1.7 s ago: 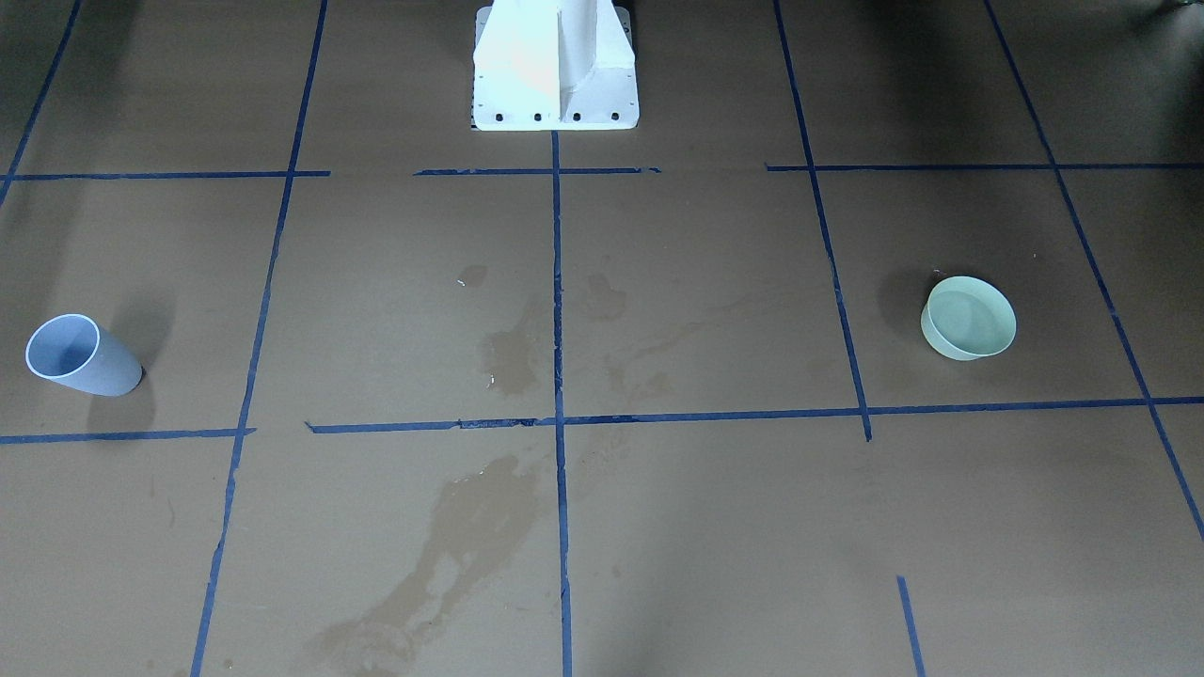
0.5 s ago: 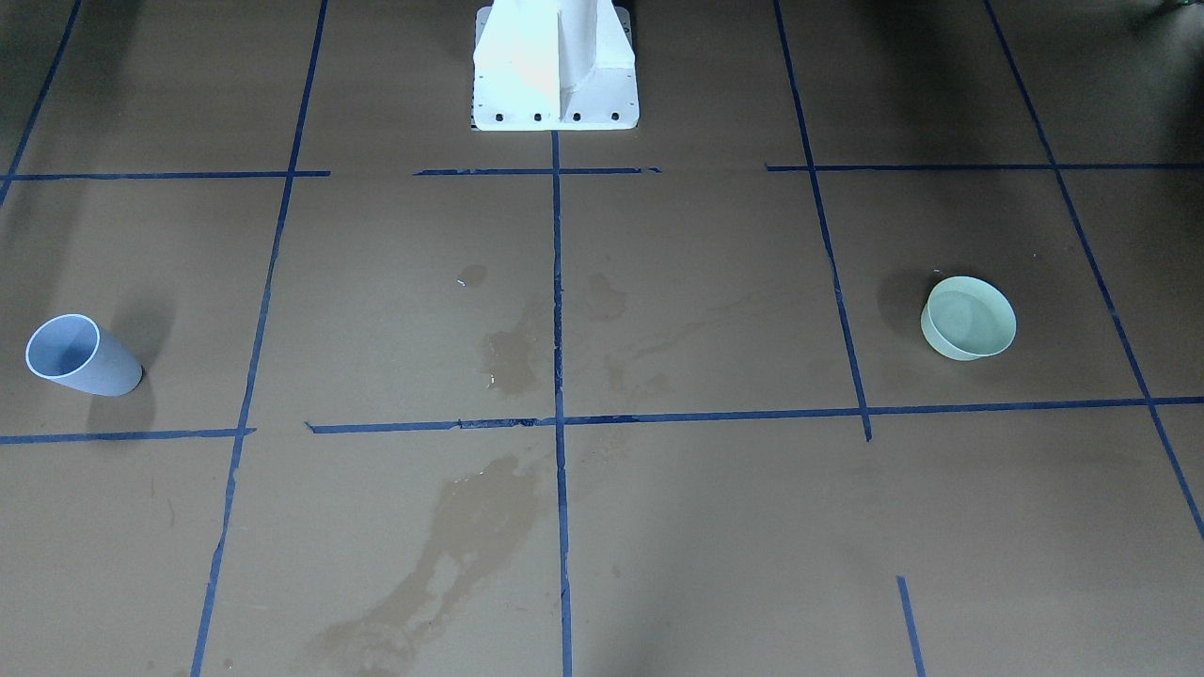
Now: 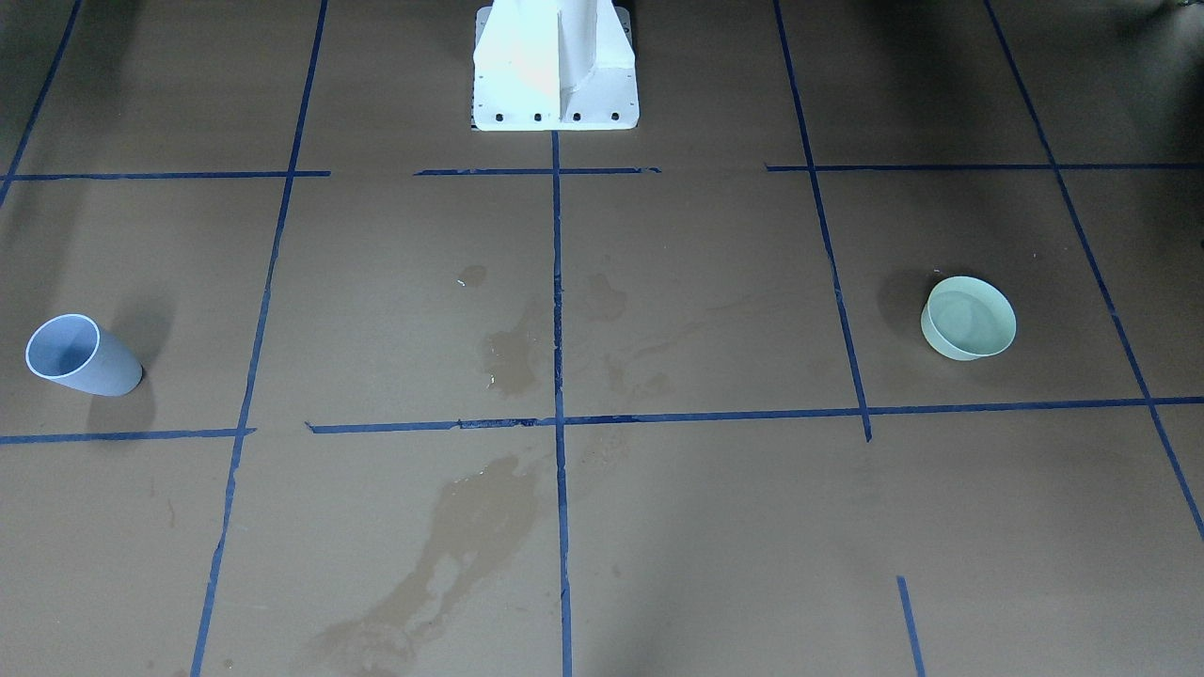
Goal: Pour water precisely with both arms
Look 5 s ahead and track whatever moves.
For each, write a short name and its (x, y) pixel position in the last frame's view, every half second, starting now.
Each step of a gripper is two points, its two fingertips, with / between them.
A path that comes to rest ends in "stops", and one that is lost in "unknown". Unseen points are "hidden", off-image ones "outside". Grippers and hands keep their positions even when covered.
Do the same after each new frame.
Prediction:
pale green bowl: (969, 318) (969, 318) (969, 318) (969, 318) (969, 318) (945, 324) (922, 331) (811, 332) (657, 331) (585, 332) (561, 334)
robot's left gripper: outside (1124, 292)/(1065, 287) (1064, 302)/(1009, 303) (1036, 310)/(982, 309) (1011, 310)/(961, 308) (977, 317)/(970, 316) (957, 328)/(955, 328) (856, 350)/(854, 350) (692, 333)/(690, 333) (606, 332)/(604, 333) (597, 336)/(594, 336)

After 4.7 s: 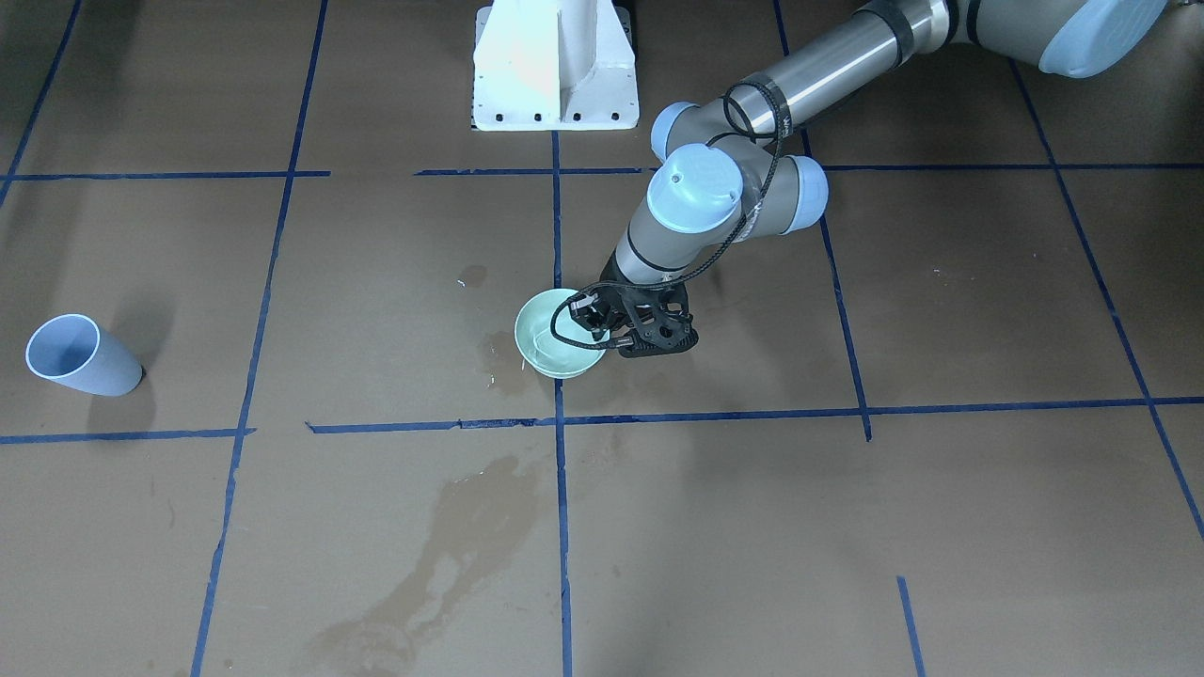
robot's left gripper: (598, 334)/(596, 334) (600, 336)/(593, 337) (647, 326)/(584, 331) (759, 296)/(690, 296) (857, 303)/(787, 298) (872, 303)/(803, 298) stops
robot's right gripper: outside outside outside outside outside outside (35, 246)/outside (85, 253)/outside (132, 285)/(54, 290) (150, 315)/(76, 318) (159, 328)/(84, 333)

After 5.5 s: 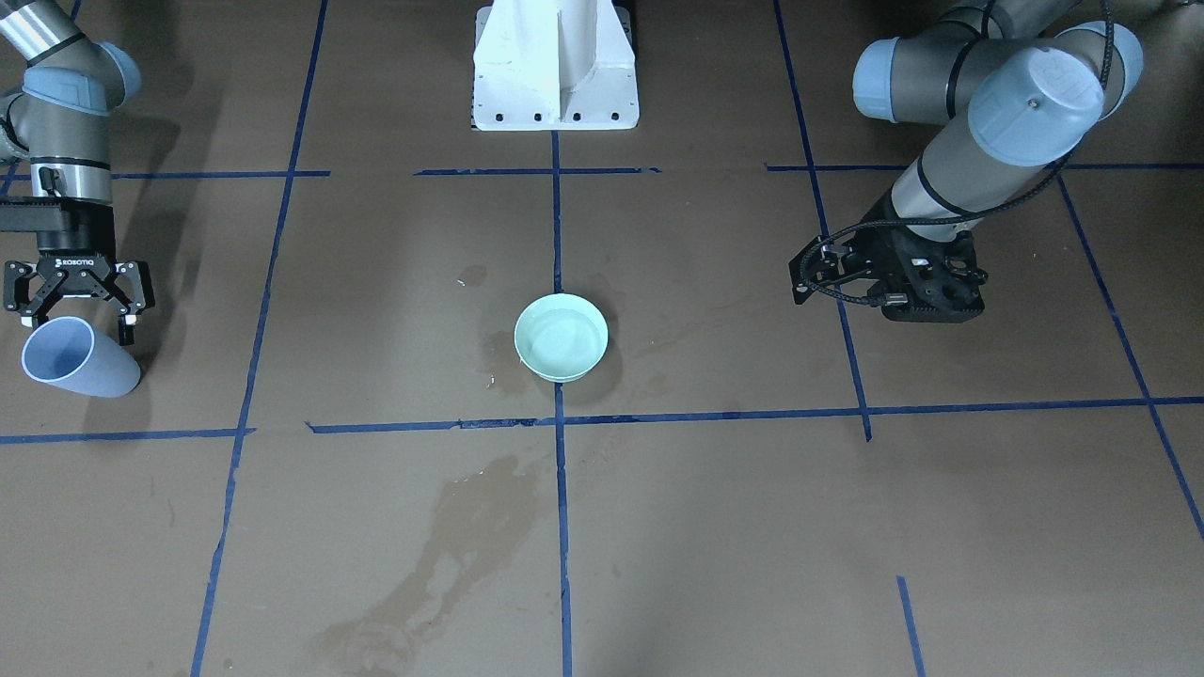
light blue cup: (81, 357) (81, 360) (80, 362) (77, 367) (81, 364) (85, 360) (98, 357) (171, 370) (268, 378) (357, 356) (446, 335)
robot's right gripper: (125, 344)/(47, 346) (132, 363)/(53, 364) (128, 369)/(49, 370) (135, 386)/(57, 386) (134, 388)/(60, 389) (132, 387)/(68, 389) (147, 379)/(75, 387) (216, 396)/(143, 408) (322, 413)/(250, 426) (420, 386)/(353, 392) (465, 365)/(406, 366)

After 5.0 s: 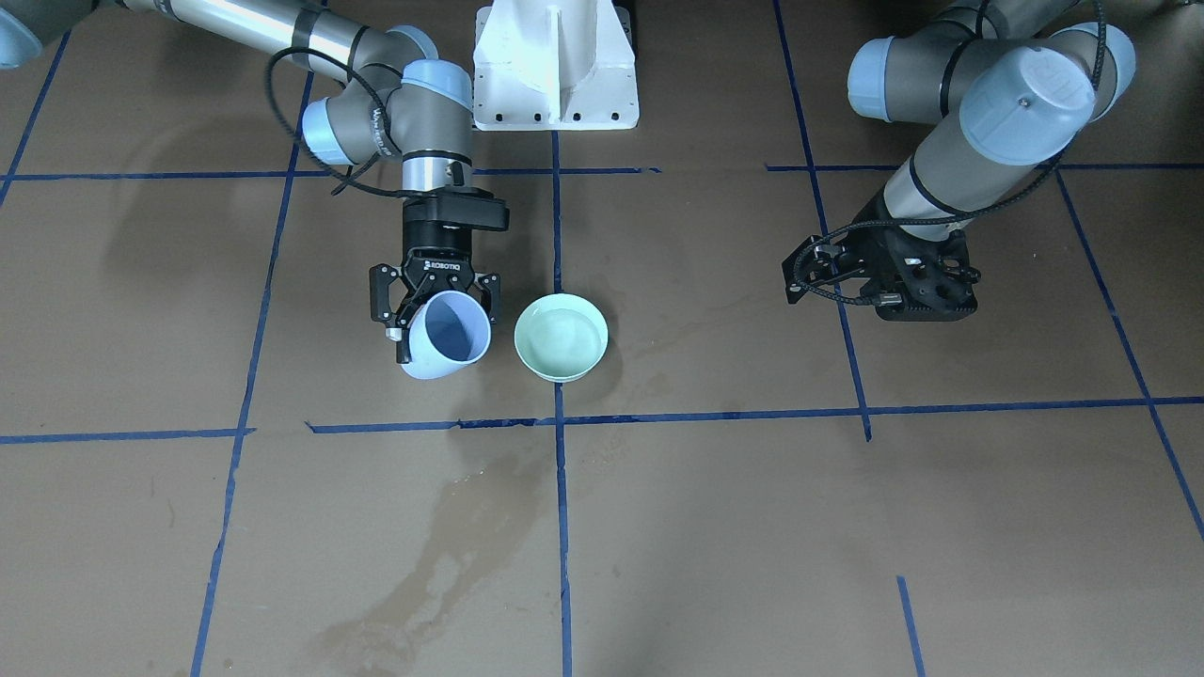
light blue cup: (446, 335) (463, 325) (472, 318) (474, 314) (475, 310) (477, 306) (478, 304) (479, 303) (480, 303) (490, 297) (499, 287)
robot's right gripper: (465, 365)/(406, 366) (477, 357)/(427, 355) (484, 348)/(444, 344) (478, 343)/(453, 337) (475, 337)/(462, 330) (473, 334)/(468, 326) (470, 334)/(471, 326) (470, 334)/(472, 326) (472, 332)/(474, 324) (485, 328)/(478, 320) (513, 316)/(472, 314)

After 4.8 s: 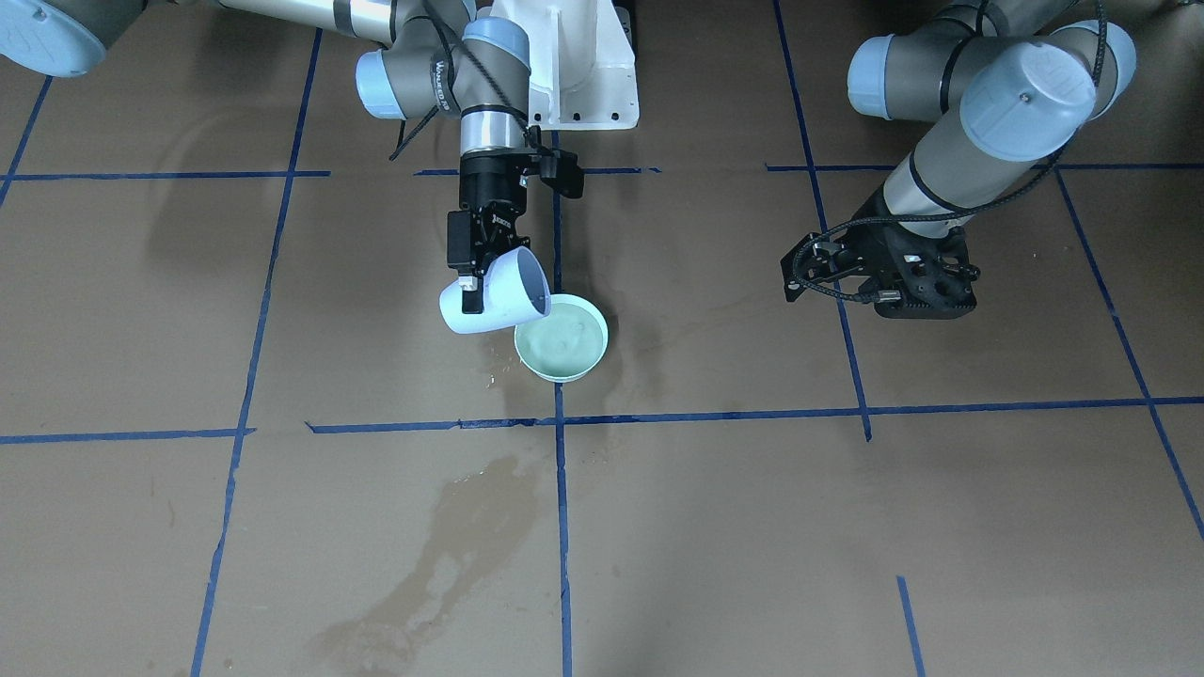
light blue cup: (497, 293) (505, 274) (463, 278) (395, 295) (244, 308) (164, 316) (120, 323) (89, 328) stops
robot's right gripper: (503, 322)/(474, 318) (527, 303)/(472, 305) (527, 299)/(466, 307) (437, 324)/(374, 330) (292, 340)/(226, 346) (187, 344)/(122, 350) (148, 348)/(85, 354) (137, 350)/(74, 356) (131, 352)/(68, 357) (135, 349)/(63, 355) (132, 343)/(55, 350)

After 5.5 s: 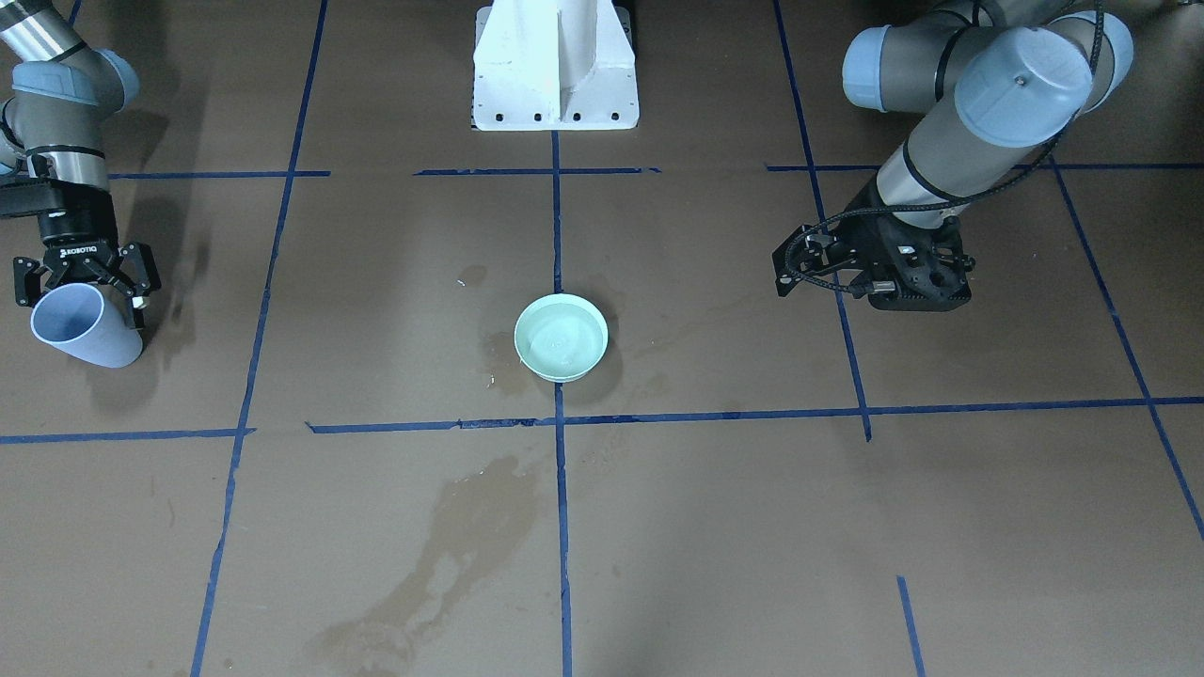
robot's left gripper: (849, 292)/(781, 290) (849, 292)/(781, 290) (847, 290)/(779, 289) (831, 285)/(763, 286) (804, 280)/(736, 282) (749, 274)/(682, 278) (709, 270)/(641, 275) (691, 289)/(626, 296) (654, 313)/(591, 322) (629, 325)/(573, 334) (621, 323)/(571, 332)
robot's right gripper: (134, 329)/(61, 339) (129, 303)/(59, 316) (84, 269)/(15, 286) (57, 256)/outside outside outside outside outside outside stops

